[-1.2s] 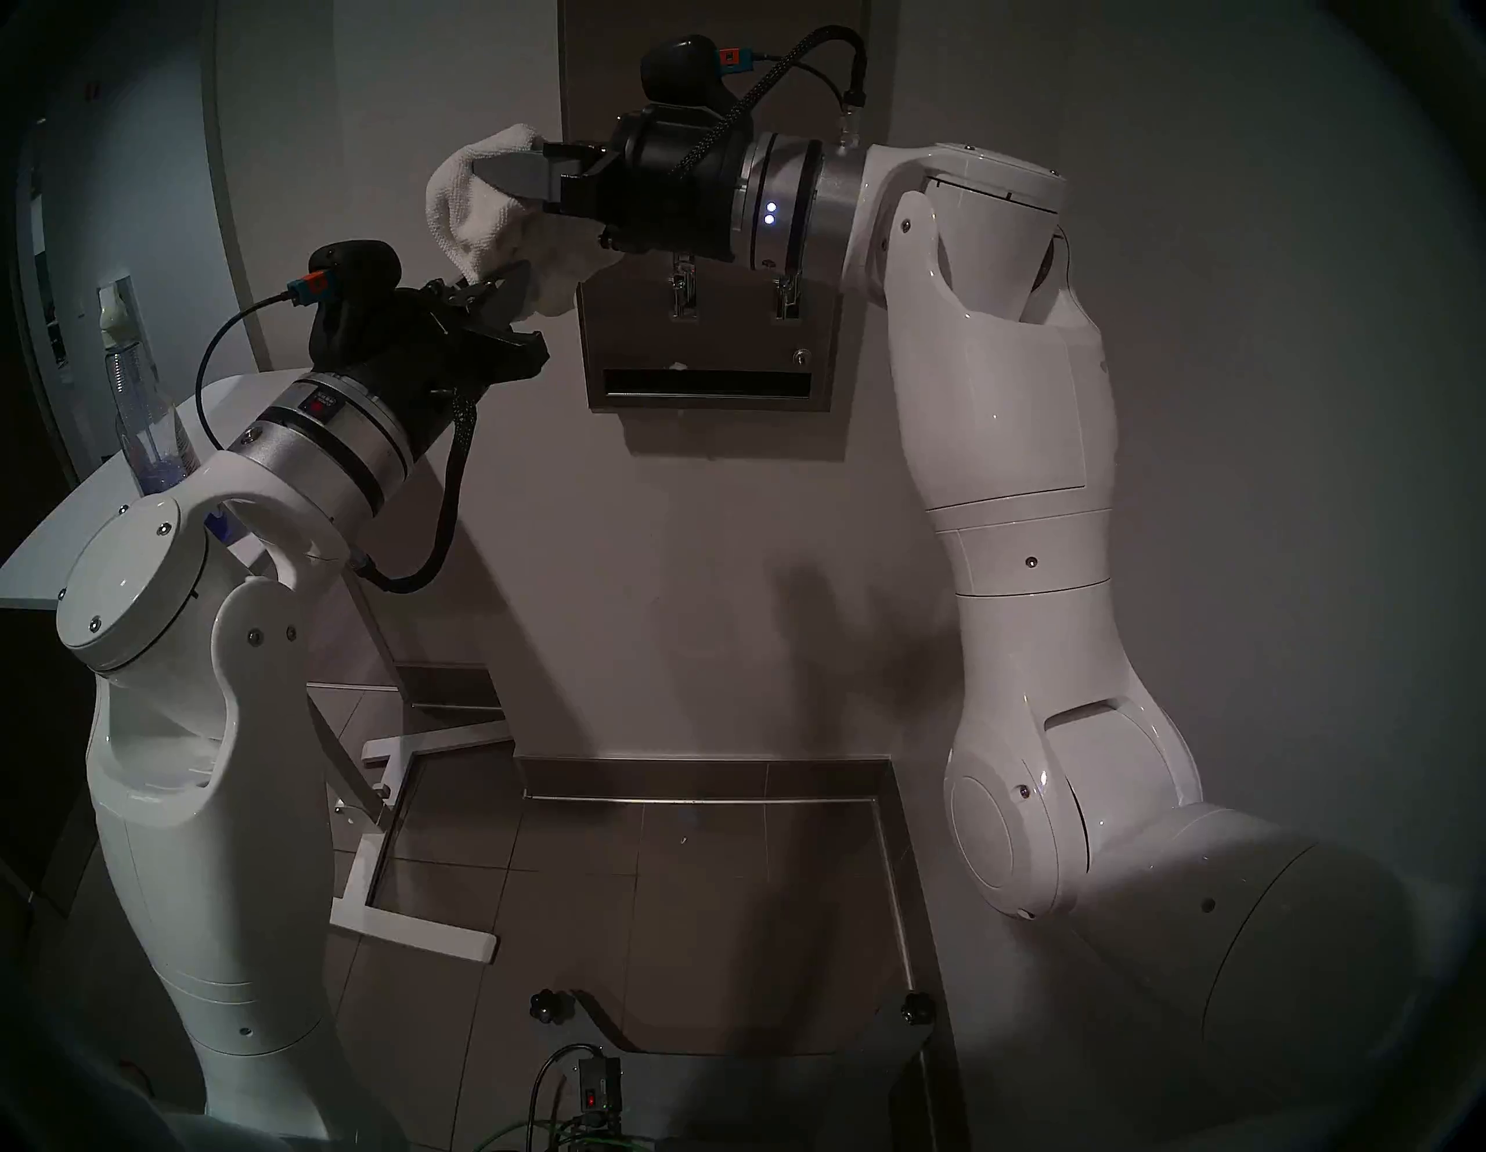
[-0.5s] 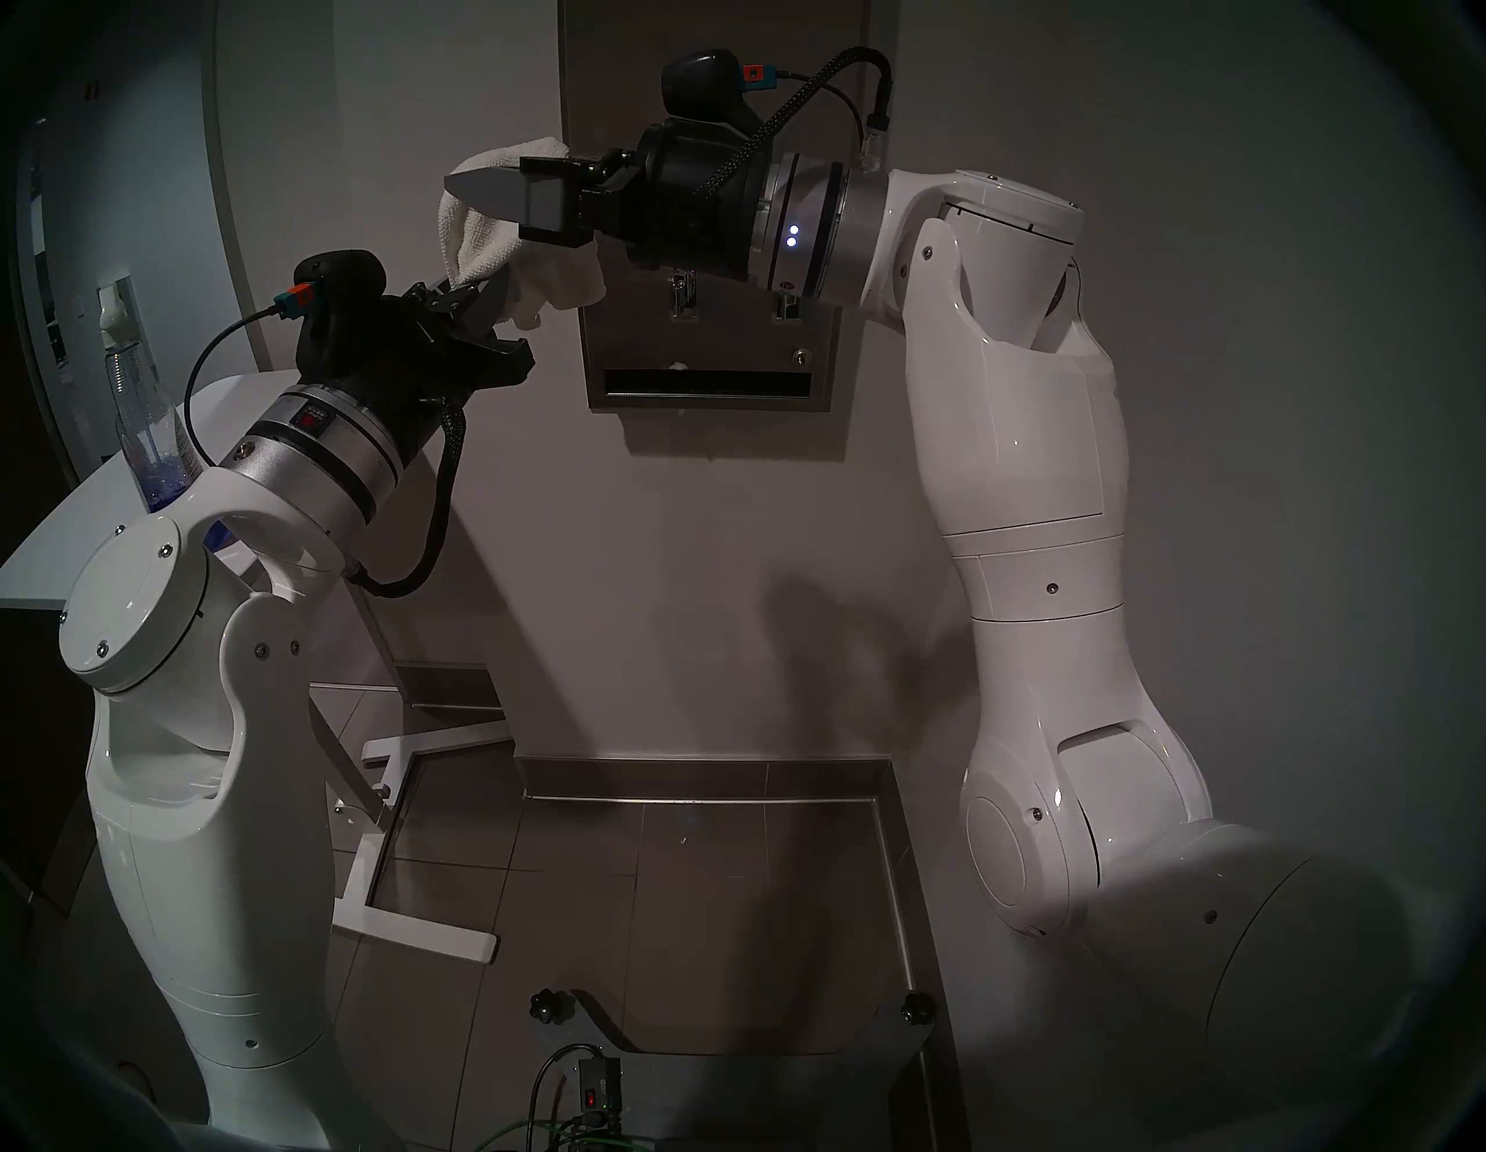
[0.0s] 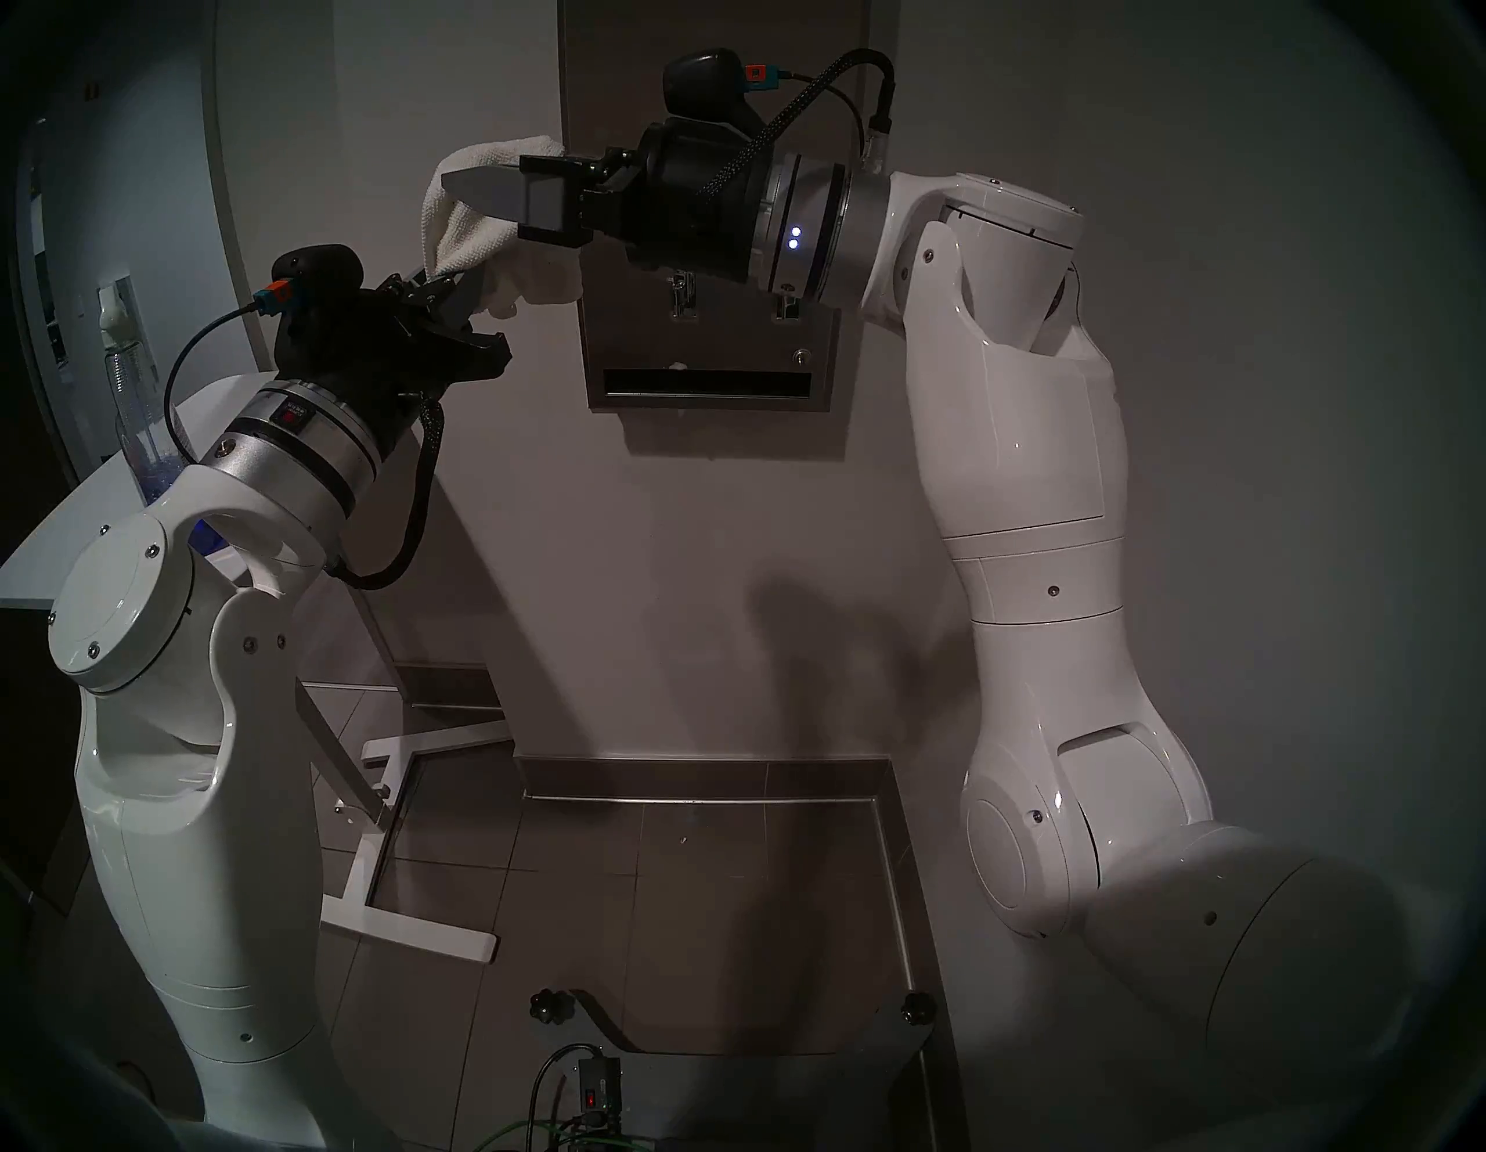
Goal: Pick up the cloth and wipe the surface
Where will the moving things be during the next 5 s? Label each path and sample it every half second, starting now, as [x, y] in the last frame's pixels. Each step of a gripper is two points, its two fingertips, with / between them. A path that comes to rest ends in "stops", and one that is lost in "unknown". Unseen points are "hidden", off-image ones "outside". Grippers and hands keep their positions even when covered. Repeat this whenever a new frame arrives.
white cloth: [502, 230] [464, 263] [424, 290] [370, 286] [346, 263] [323, 245] [318, 302] [303, 340] [303, 366] [310, 385] [312, 390]
robot's left gripper: [443, 283]/[447, 283] [420, 284]/[423, 284] [373, 298]/[376, 298] [313, 298]/[316, 298] [288, 267]/[291, 267] [267, 256]/[270, 255] [262, 322]/[265, 322] [257, 361]/[260, 360] [256, 402]/[258, 401] [259, 391]/[262, 391] [239, 394]/[276, 386]
robot's right gripper: [571, 173]/[521, 186] [571, 173]/[521, 186] [571, 173]/[521, 186] [571, 174]/[522, 187] [658, 226]/[601, 246] [713, 253]/[640, 285] [755, 284]/[677, 321] [746, 280]/[662, 318] [722, 278]/[637, 318] stops

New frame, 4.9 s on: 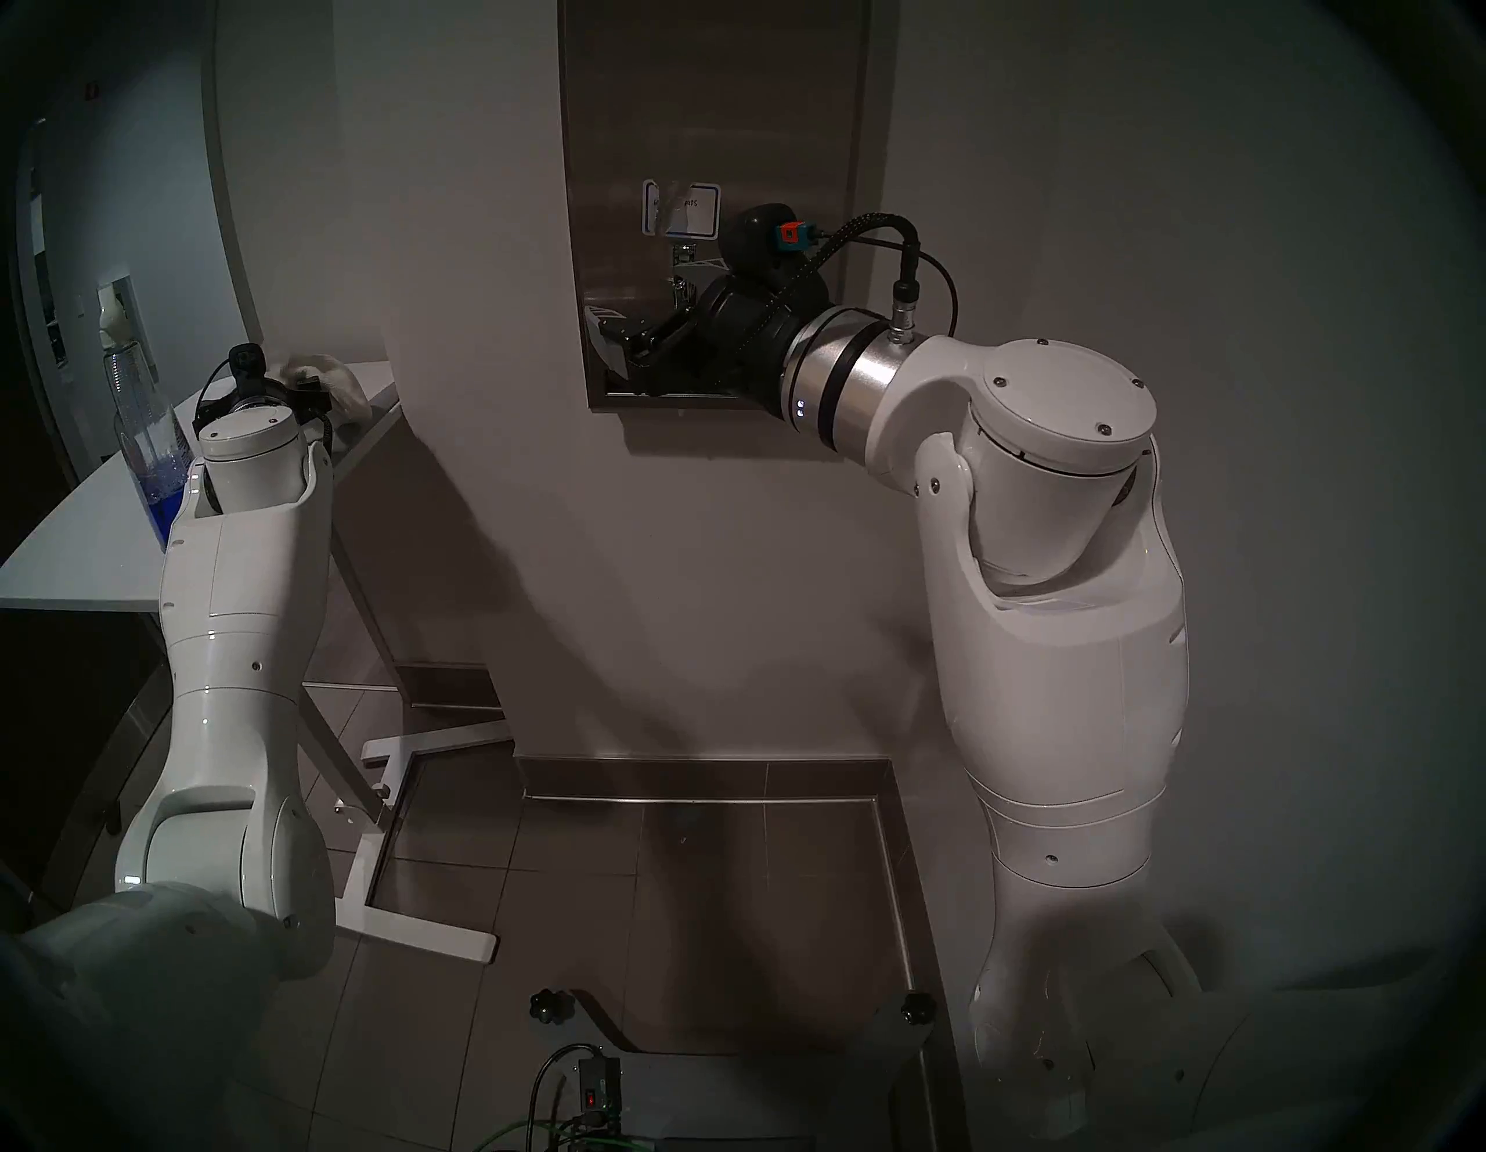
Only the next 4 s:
robot's left gripper: [255, 394]/[258, 393] [224, 376]/[292, 361] [241, 349]/[243, 349] [204, 335]/[272, 319] [259, 263]/[332, 249] [385, 308]/[460, 302] [475, 395]/[545, 394] [481, 416]/[554, 418] [474, 415]/[550, 423]
robot's right gripper: [713, 284]/[630, 325] [716, 299]/[634, 338] [720, 320]/[641, 359] [721, 333]/[644, 372] [721, 337]/[645, 375] [697, 328]/[622, 368] [683, 337]/[611, 378] [744, 395]/[674, 431] [784, 394]/[710, 424]

